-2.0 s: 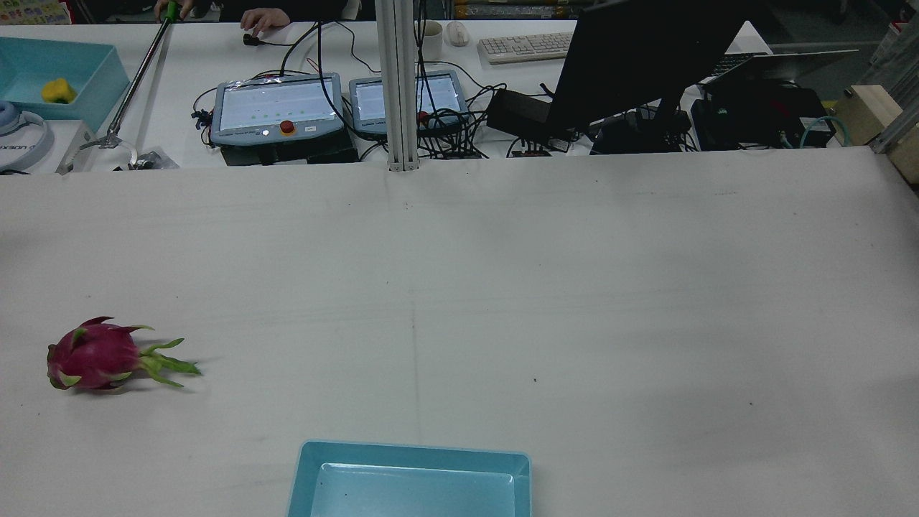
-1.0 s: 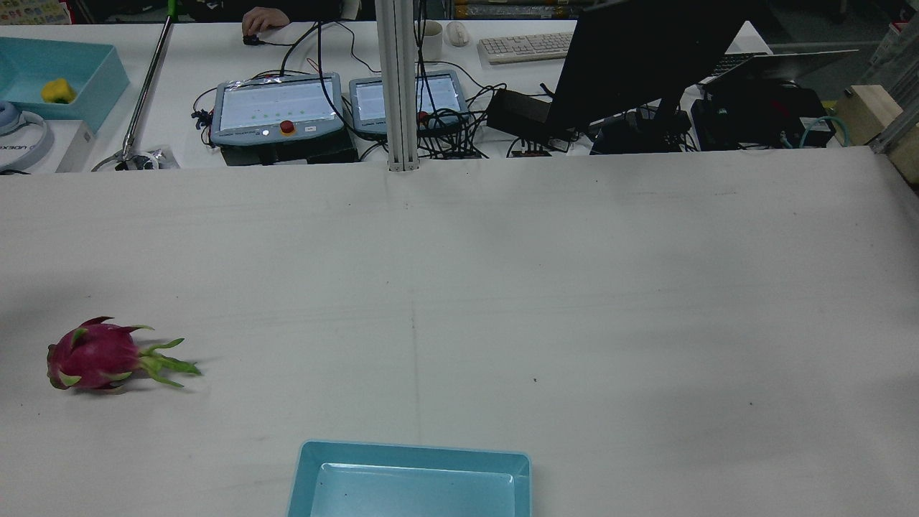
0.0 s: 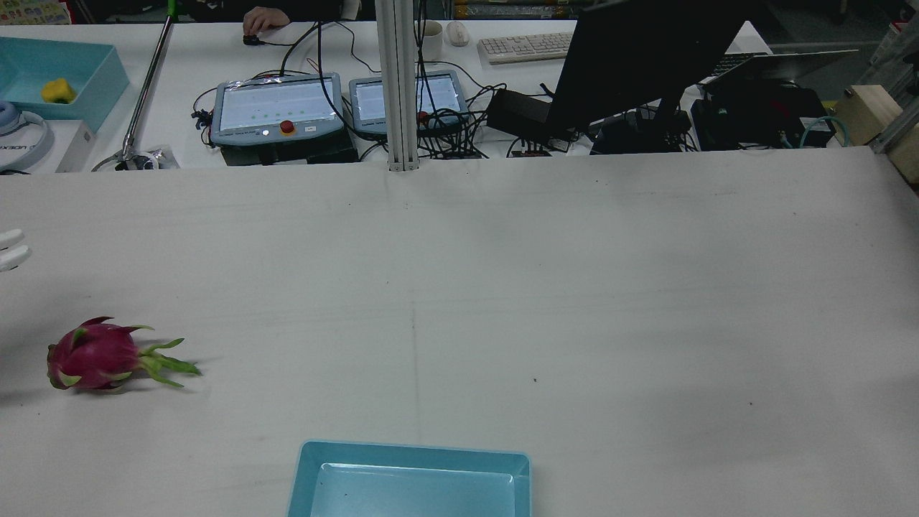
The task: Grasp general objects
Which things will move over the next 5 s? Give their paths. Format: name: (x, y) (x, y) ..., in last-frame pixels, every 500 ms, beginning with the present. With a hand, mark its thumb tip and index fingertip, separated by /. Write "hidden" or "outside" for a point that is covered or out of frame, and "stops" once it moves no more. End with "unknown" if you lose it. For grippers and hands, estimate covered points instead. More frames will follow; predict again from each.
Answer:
pink dragon fruit: (108, 356) (108, 356) (108, 356) (111, 356) (114, 353) (115, 352) (115, 352) (115, 352) (123, 345) (131, 338) (138, 333)
five-fingered robot hand: (0, 371)/(30, 250) (6, 394)/(67, 277) (42, 394)/(110, 279) (58, 391)/(127, 277) (59, 398)/(137, 284) (60, 408)/(146, 293) (51, 411)/(144, 298) (69, 403)/(126, 313) (83, 396)/(131, 308) (96, 389)/(139, 300) (105, 385)/(148, 295)

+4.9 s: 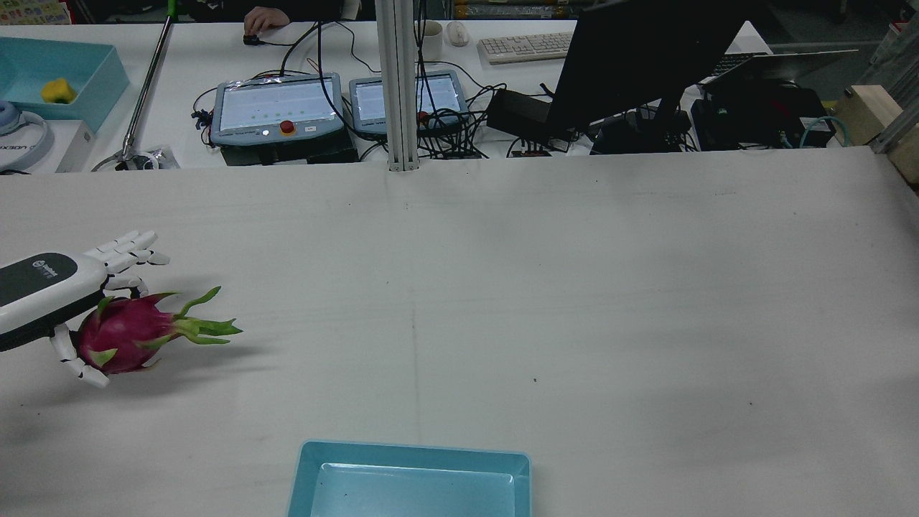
pink dragon fruit: (138, 332) (138, 336) (134, 351) (121, 378) (117, 389) (118, 398) (150, 428) (259, 456) (315, 462) (355, 468) (379, 490)
five-fingered robot hand: (106, 383)/(145, 294) (100, 391)/(156, 295) (87, 406)/(157, 312) (67, 434)/(147, 340) (53, 450)/(144, 350) (48, 465)/(162, 353) (84, 498)/(209, 374) (197, 516)/(308, 402) (250, 516)/(356, 414) (274, 516)/(394, 413) (252, 516)/(393, 404)

